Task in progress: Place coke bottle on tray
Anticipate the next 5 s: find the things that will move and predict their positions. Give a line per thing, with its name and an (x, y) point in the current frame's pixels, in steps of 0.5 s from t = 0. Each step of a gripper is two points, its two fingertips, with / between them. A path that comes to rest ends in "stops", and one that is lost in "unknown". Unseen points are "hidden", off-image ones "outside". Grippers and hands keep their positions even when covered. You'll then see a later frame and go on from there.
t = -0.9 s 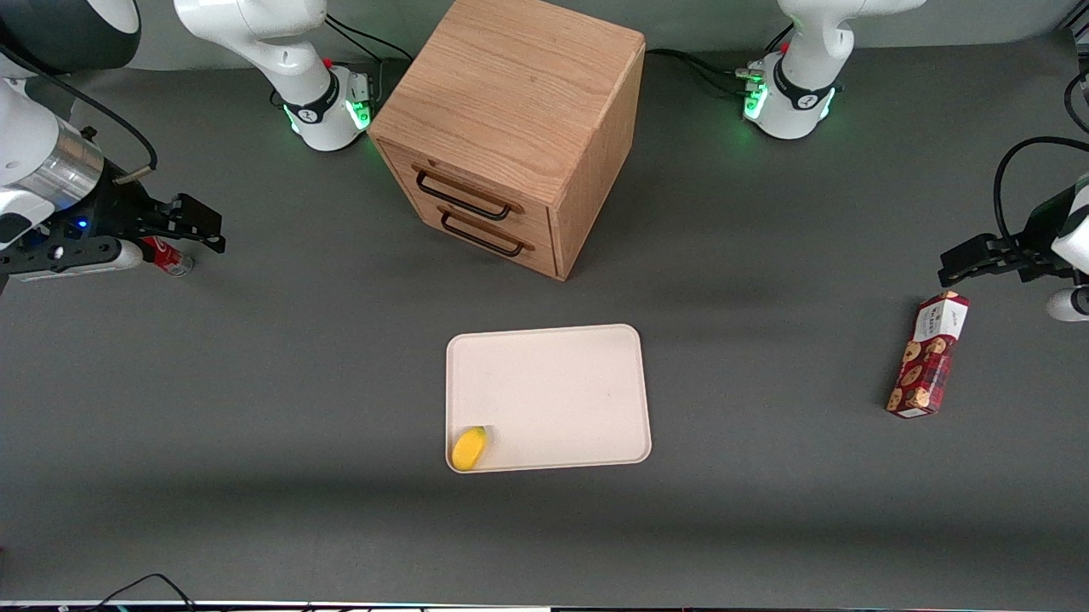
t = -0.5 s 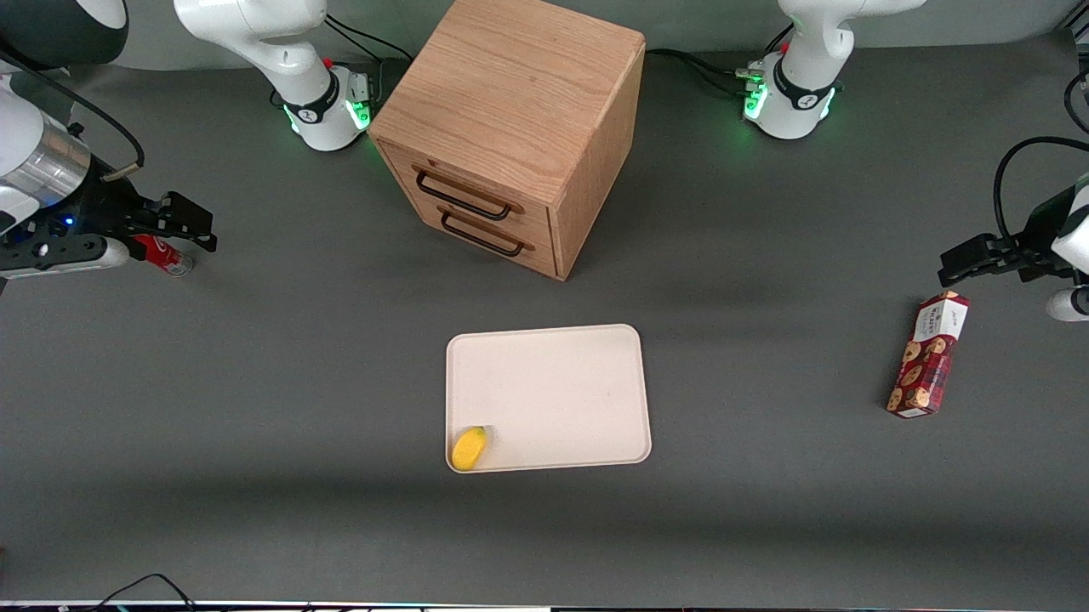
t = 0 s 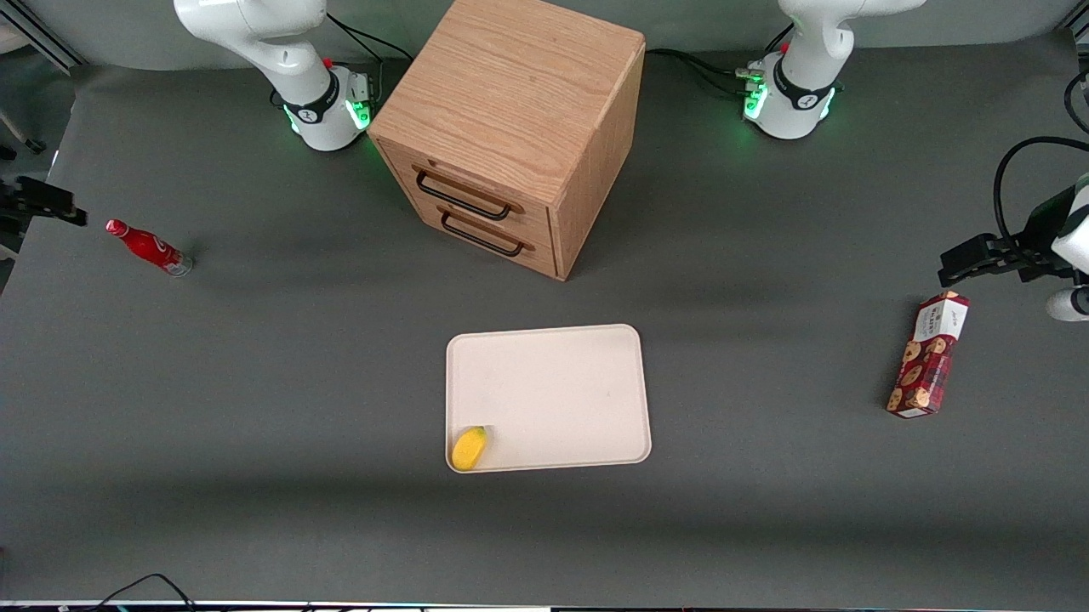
red coke bottle: (151, 250) (151, 250) (151, 250) (151, 250) (151, 250) (127, 253) (129, 247) (259, 267) (414, 333) (459, 361) (465, 365)
gripper: (22, 228)/(84, 220) (79, 227)/(129, 219) (97, 221)/(143, 211) (95, 228)/(139, 216) (113, 225)/(128, 220) (95, 226)/(110, 220) (39, 213)/(60, 206) (227, 226)/(249, 222) (408, 309)/(426, 311) (443, 339)/(459, 342) (428, 338)/(466, 347)

